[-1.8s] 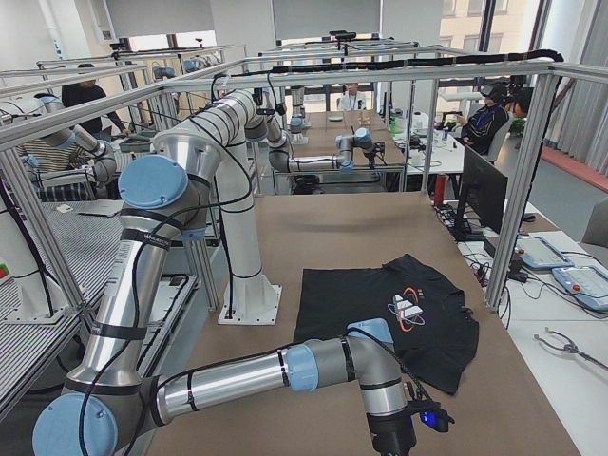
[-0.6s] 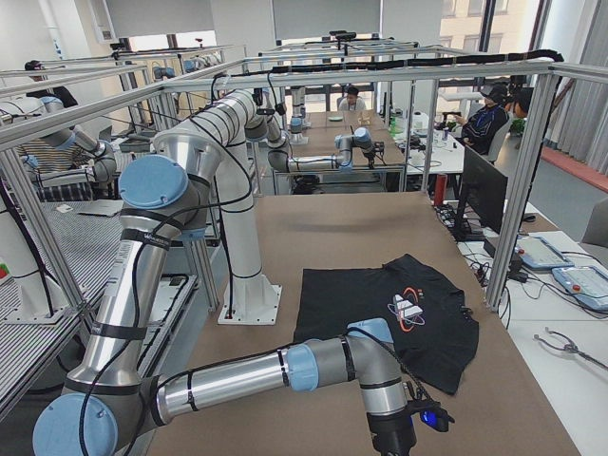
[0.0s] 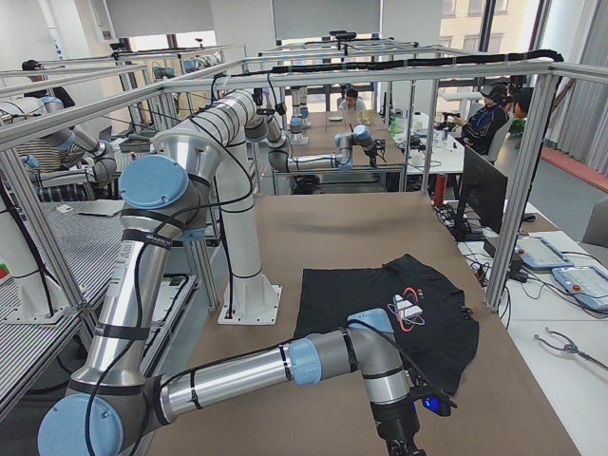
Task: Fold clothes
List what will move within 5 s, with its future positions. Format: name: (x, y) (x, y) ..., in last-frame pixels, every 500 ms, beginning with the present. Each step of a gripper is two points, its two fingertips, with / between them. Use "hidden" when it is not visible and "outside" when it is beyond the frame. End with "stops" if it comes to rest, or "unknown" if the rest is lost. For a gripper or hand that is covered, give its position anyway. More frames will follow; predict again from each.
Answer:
right gripper: (371, 169)/(377, 169) (379, 179)/(385, 178) (387, 189)/(393, 188) (393, 209)/(399, 208) (399, 231)/(405, 231) (405, 253)/(410, 253) (407, 252)/(411, 252) (409, 251)/(412, 251) (411, 250)/(413, 250) (414, 249)/(416, 249) (415, 261)/(417, 260)

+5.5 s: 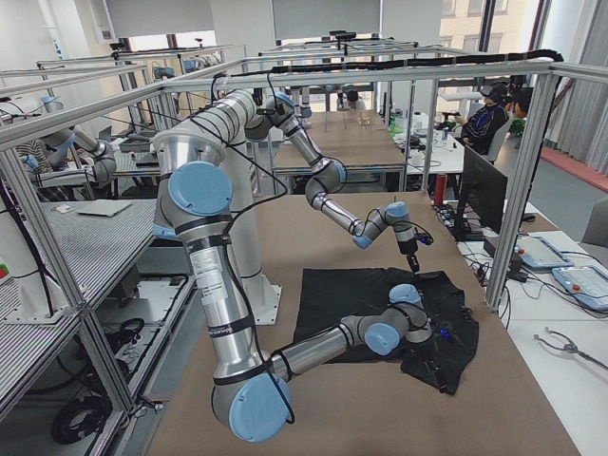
left gripper: (443, 391)/(446, 390) (446, 391)/(450, 389) (448, 390)/(453, 388) (451, 390)/(456, 388) (452, 390)/(457, 389) (454, 391)/(457, 390) (453, 375)/(455, 375) (443, 343)/(445, 342) (431, 311)/(434, 310) (424, 312)/(429, 311) (416, 313)/(424, 311)

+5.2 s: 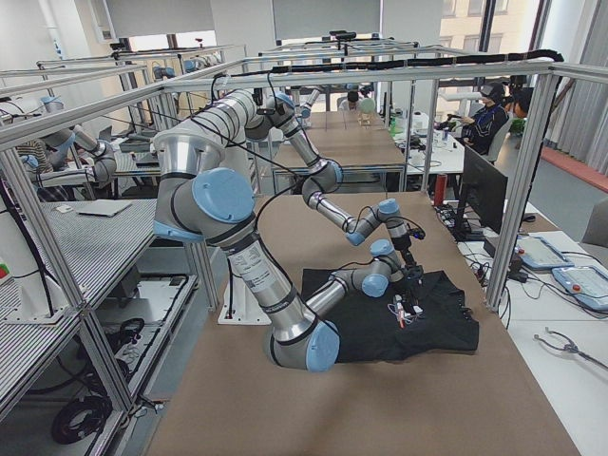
left gripper: (414, 313)/(423, 312) (371, 319)/(379, 318) (328, 327)/(337, 326) (300, 346)/(308, 345) (283, 358)/(292, 357) (283, 358)/(292, 357) (284, 359)/(291, 359) (286, 361)/(291, 360) stops
right gripper: (412, 274)/(418, 272) (377, 270)/(383, 268) (343, 266)/(349, 265) (318, 268)/(324, 268) (304, 270)/(309, 269) (303, 271)/(309, 270) (303, 271)/(308, 270) (304, 270)/(308, 269) stops

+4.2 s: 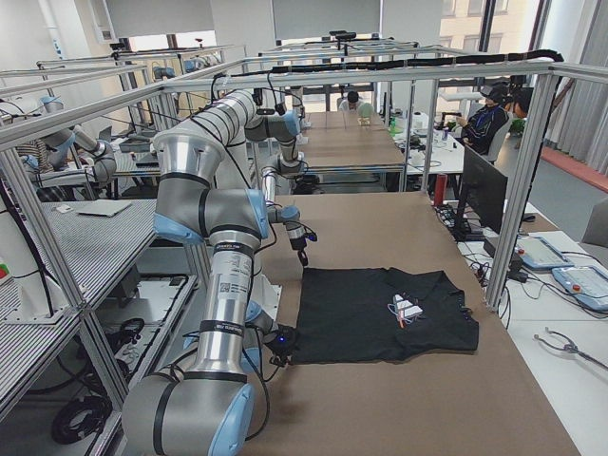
black printed T-shirt: (383, 314) (383, 314) (383, 313) (384, 310) (378, 306) (360, 301) (356, 301) (357, 305) (359, 308) stops
left gripper: (288, 364)/(291, 363) (289, 361)/(292, 360) (291, 357)/(294, 356) (299, 332)/(302, 331) (297, 314)/(299, 313) (281, 305)/(284, 304) (296, 307)/(299, 306) (323, 313)/(326, 312) (351, 319)/(353, 318) (367, 326)/(371, 324) (377, 333)/(383, 331)
right gripper: (304, 268)/(307, 268) (304, 266)/(307, 266) (305, 264)/(308, 264) (314, 250)/(317, 250) (315, 237)/(317, 237) (301, 225)/(304, 225) (313, 224)/(316, 224) (334, 227)/(337, 227) (355, 231)/(358, 230) (367, 236)/(370, 235) (374, 244)/(378, 243)

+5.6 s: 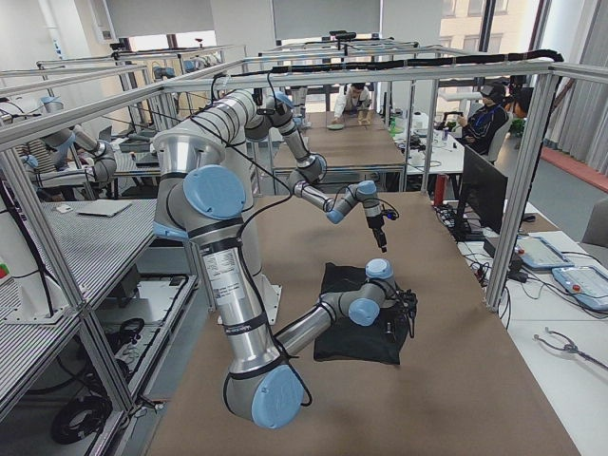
black printed T-shirt: (361, 314) (361, 314) (361, 314) (361, 314) (365, 314) (373, 313) (382, 312) (392, 311) (399, 312) stops
right gripper: (382, 253)/(388, 252) (365, 254)/(371, 253) (349, 256)/(355, 256) (336, 262)/(342, 262) (339, 266)/(345, 266) (366, 266)/(370, 266) (392, 266)/(395, 265) (417, 267)/(420, 267) (434, 268)/(437, 267) (435, 261)/(439, 260) (436, 253)/(442, 252)

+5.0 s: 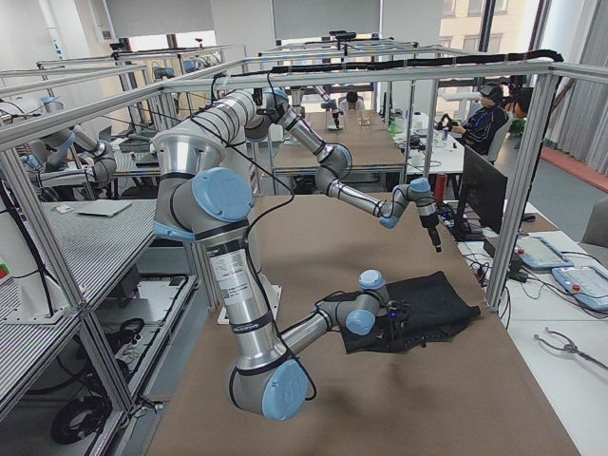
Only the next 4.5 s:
black printed T-shirt: (400, 313) (400, 313) (400, 312) (400, 310) (397, 311) (392, 314) (387, 317) stops
left gripper: (387, 347)/(395, 345) (382, 349)/(388, 348) (377, 351)/(381, 350) (369, 345)/(372, 344) (360, 342)/(364, 341) (352, 341)/(357, 340) (344, 340)/(349, 339) (350, 340)/(356, 339) (359, 339)/(367, 338) (368, 339)/(376, 337)
right gripper: (436, 253)/(442, 252) (434, 253)/(440, 252) (432, 253)/(438, 252) (430, 253)/(436, 252) (429, 254)/(434, 253) (428, 255)/(433, 254) stops

